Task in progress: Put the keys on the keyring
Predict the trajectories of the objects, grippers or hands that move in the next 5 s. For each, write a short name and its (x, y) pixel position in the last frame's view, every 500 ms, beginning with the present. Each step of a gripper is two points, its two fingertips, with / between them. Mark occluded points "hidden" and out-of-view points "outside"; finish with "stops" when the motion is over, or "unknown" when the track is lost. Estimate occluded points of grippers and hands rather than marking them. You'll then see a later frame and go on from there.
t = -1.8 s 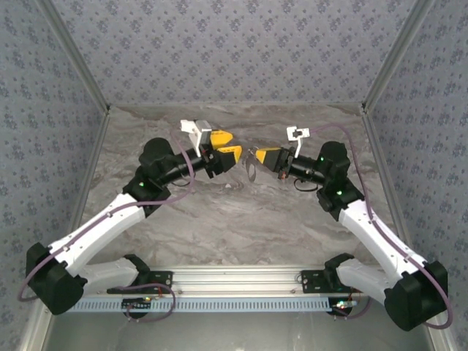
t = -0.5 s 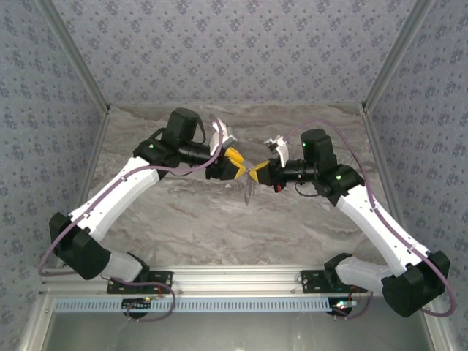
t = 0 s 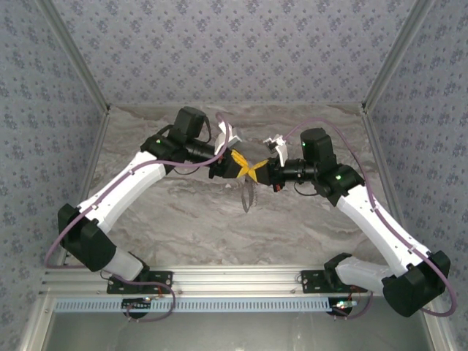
metal keyring plate with small rings: (249, 194) (248, 194) (247, 186) (245, 180) (238, 183) (228, 191) (214, 200) (205, 198) stops
key with red tag: hidden hidden (257, 164) (255, 164) (252, 167) (231, 183) (187, 204) (175, 192) stops
robot's left gripper: (247, 167)/(248, 171) (249, 170)/(249, 170) (250, 160)/(250, 160) (252, 159)/(252, 159) (252, 157)/(252, 157) (253, 157)/(253, 157) (248, 153)/(248, 153) (197, 142)/(215, 148) (169, 179)/(183, 163) (170, 193)/(173, 178) (174, 197)/(177, 183)
robot's right gripper: (250, 173)/(250, 172) (250, 173)/(250, 172) (255, 173)/(258, 169) (251, 172)/(256, 167) (253, 171)/(253, 171) (238, 186)/(239, 185) (260, 183)/(266, 179) (250, 195)/(259, 193) (240, 203)/(250, 201) (240, 201)/(251, 198) (243, 200)/(254, 197)

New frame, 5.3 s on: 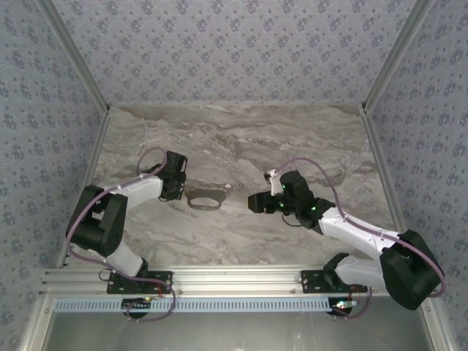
metal keyring plate with small rings: (205, 197) (206, 197) (199, 172) (219, 165) (234, 156) (235, 162) (239, 174) (244, 176) (249, 175) (252, 173) (248, 168)
key with red tag: hidden hidden (192, 143) (219, 134) (239, 131) (241, 132) (242, 132) (245, 133) (249, 134) stops
robot's left gripper: (177, 192)/(179, 181) (180, 186)/(180, 186) (195, 150)/(195, 150) (228, 133)/(228, 133) (241, 135)/(241, 135) (241, 137)/(241, 137) (242, 136)/(242, 136) (247, 140)/(247, 140) (250, 138)/(250, 138) (252, 140)/(252, 140) (252, 141)/(252, 141)
robot's right gripper: (247, 200)/(258, 197) (249, 198)/(259, 196) (250, 189)/(260, 187) (256, 171)/(266, 167) (261, 168)/(269, 161) (257, 157)/(264, 156) (251, 151)/(258, 151) (248, 146)/(255, 146) (257, 143)/(257, 143) (261, 145)/(261, 145) (261, 136)/(265, 137)

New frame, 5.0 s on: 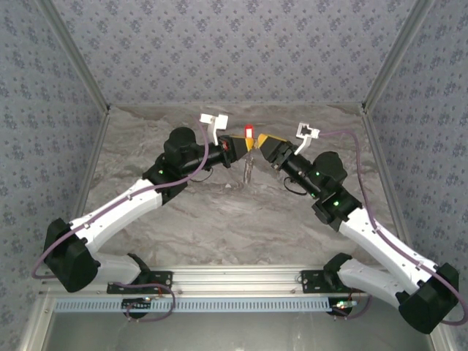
metal keyring plate with small rings: (248, 167) (248, 161) (252, 172) (254, 159) (254, 160) (259, 175) (244, 174) (255, 173) (250, 170) (244, 167) (250, 180)
key with red tag: (251, 135) (248, 134) (247, 132) (261, 145) (257, 151) (258, 157) (256, 157) (258, 156) (257, 155) stops
robot's left gripper: (252, 141)/(252, 141) (250, 139)/(250, 139) (249, 136)/(249, 136) (235, 139)/(246, 141) (229, 151)/(241, 154) (229, 149)/(240, 154) (240, 158)/(250, 165) (245, 155)/(257, 164) (248, 153)/(252, 157) (248, 155)/(248, 155) (240, 154)/(251, 162)
robot's right gripper: (260, 136)/(265, 137) (257, 137)/(262, 139) (257, 138)/(258, 138) (267, 136)/(267, 137) (267, 139)/(267, 139) (262, 144)/(262, 144) (261, 144)/(261, 144) (259, 145)/(259, 145) stops

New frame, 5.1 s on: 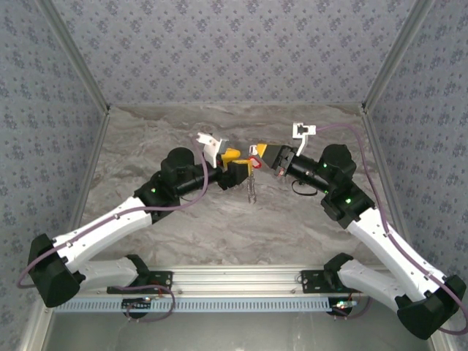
metal keyring plate with small rings: (251, 182) (251, 178) (252, 174) (252, 170) (247, 167) (243, 166) (244, 171) (246, 173) (249, 171) (250, 170) (265, 167)
key with red tag: (254, 159) (255, 157) (256, 155) (257, 153) (251, 153) (249, 154) (258, 161) (265, 166) (271, 161) (272, 159) (276, 149)
robot's left gripper: (240, 154)/(251, 162) (220, 154)/(237, 164) (229, 152)/(247, 165) (254, 164)/(258, 168) (251, 162)/(251, 162) (246, 163)/(246, 163) (250, 169)/(250, 169) (248, 169)/(249, 169) (251, 169)/(251, 169) (250, 166)/(250, 166) (244, 160)/(252, 172)
robot's right gripper: (258, 147)/(258, 147) (260, 141)/(260, 141) (262, 140)/(262, 140) (262, 140)/(262, 140) (281, 151)/(288, 150) (278, 161)/(286, 159) (253, 164)/(260, 161) (269, 165)/(269, 165) (275, 158)/(275, 158) (273, 159)/(273, 159) (280, 142)/(280, 142)

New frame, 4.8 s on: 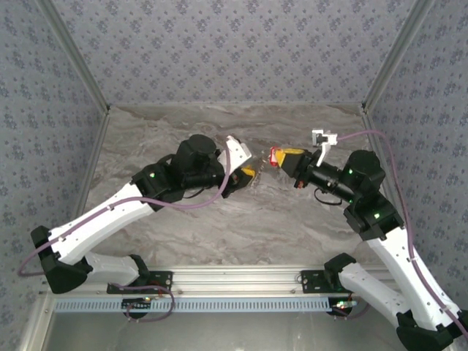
metal keyring plate with small rings: (252, 171) (283, 161) (264, 167) (248, 170) (249, 173) (246, 159) (245, 152) (245, 153) (246, 149) (250, 145) (252, 145)
key with red tag: (274, 156) (279, 138) (273, 145) (269, 151) (268, 149) (268, 148) (270, 150) (270, 154) (266, 151) (266, 144) (264, 145)
robot's left gripper: (250, 167)/(253, 173) (242, 155)/(252, 171) (230, 139)/(242, 158) (248, 133)/(255, 155) (263, 141)/(265, 160) (262, 146)/(262, 157) (261, 147)/(261, 147) (259, 143)/(259, 143) (258, 140)/(258, 140) (256, 134)/(256, 134) (258, 133)/(258, 133)
robot's right gripper: (277, 153)/(278, 153) (282, 136)/(282, 136) (273, 143)/(273, 142) (271, 148)/(271, 147) (269, 147)/(269, 146) (270, 144)/(270, 144) (272, 142)/(273, 142) (277, 151)/(277, 150) (265, 153)/(265, 153) (287, 151)/(291, 146) (271, 135)/(273, 131)

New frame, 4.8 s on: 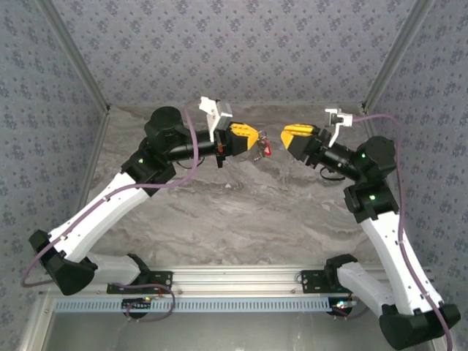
metal keyring plate with small rings: (254, 146) (249, 143) (244, 140) (244, 140) (251, 147) (258, 154) (246, 177) (247, 182) (257, 178) (259, 178) (260, 172)
key with red tag: (266, 146) (261, 144) (262, 143) (257, 144) (263, 147) (269, 150) (266, 169) (267, 170) (268, 170) (267, 165) (268, 161)
robot's left gripper: (257, 135)/(257, 135) (258, 131)/(258, 131) (257, 128)/(257, 128) (257, 127)/(257, 127) (255, 124)/(259, 133) (237, 123)/(245, 140) (251, 142)/(254, 155) (253, 149)/(255, 161) (257, 157)/(258, 161) (261, 158)/(261, 158) (260, 148)/(260, 148)
robot's right gripper: (283, 134)/(286, 129) (264, 138)/(265, 133) (260, 132)/(260, 130) (258, 131)/(258, 131) (257, 133)/(257, 132) (266, 139)/(267, 139) (260, 160)/(260, 159) (260, 161)/(260, 161) (260, 160)/(260, 160) (264, 159)/(265, 156) (266, 153)/(269, 147)

